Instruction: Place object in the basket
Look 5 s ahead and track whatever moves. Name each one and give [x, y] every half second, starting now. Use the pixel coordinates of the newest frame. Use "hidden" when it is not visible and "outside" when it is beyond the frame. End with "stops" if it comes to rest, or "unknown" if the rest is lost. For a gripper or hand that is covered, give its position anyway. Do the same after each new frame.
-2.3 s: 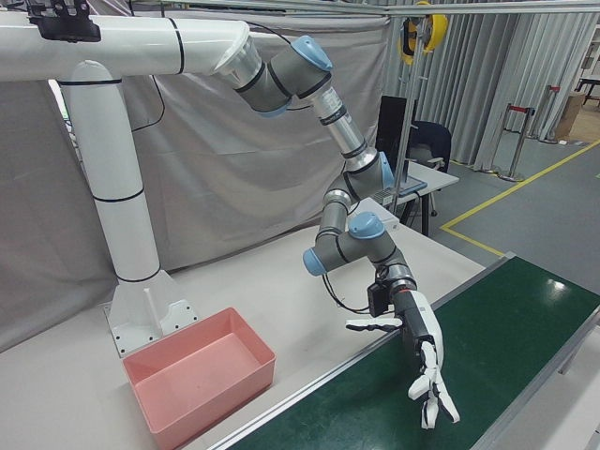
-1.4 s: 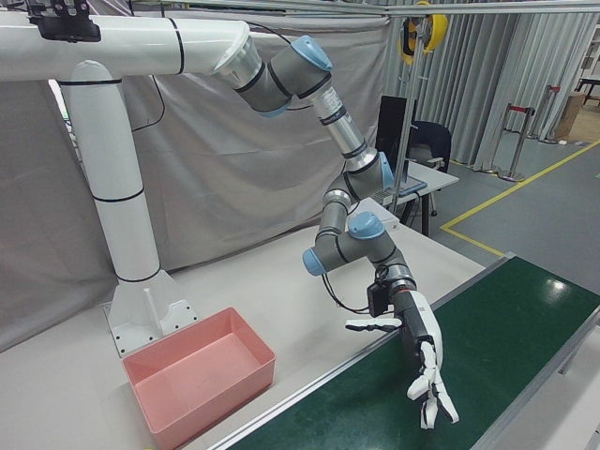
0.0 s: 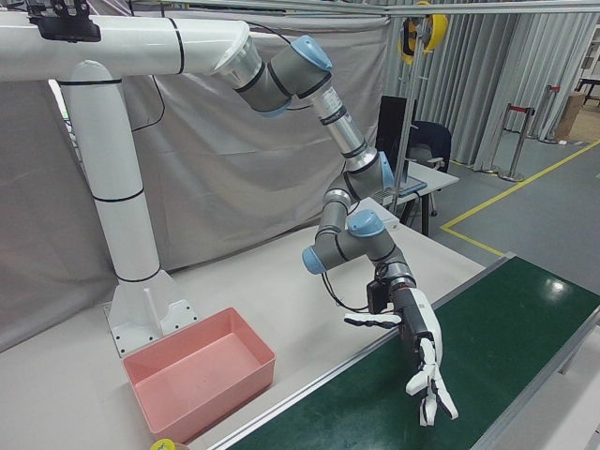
clear bottle with yellow cap: [168, 446] [175, 445] [182, 444] [189, 442] [195, 441] [201, 439] [207, 438] [212, 436] [218, 435] [223, 433] [229, 432]

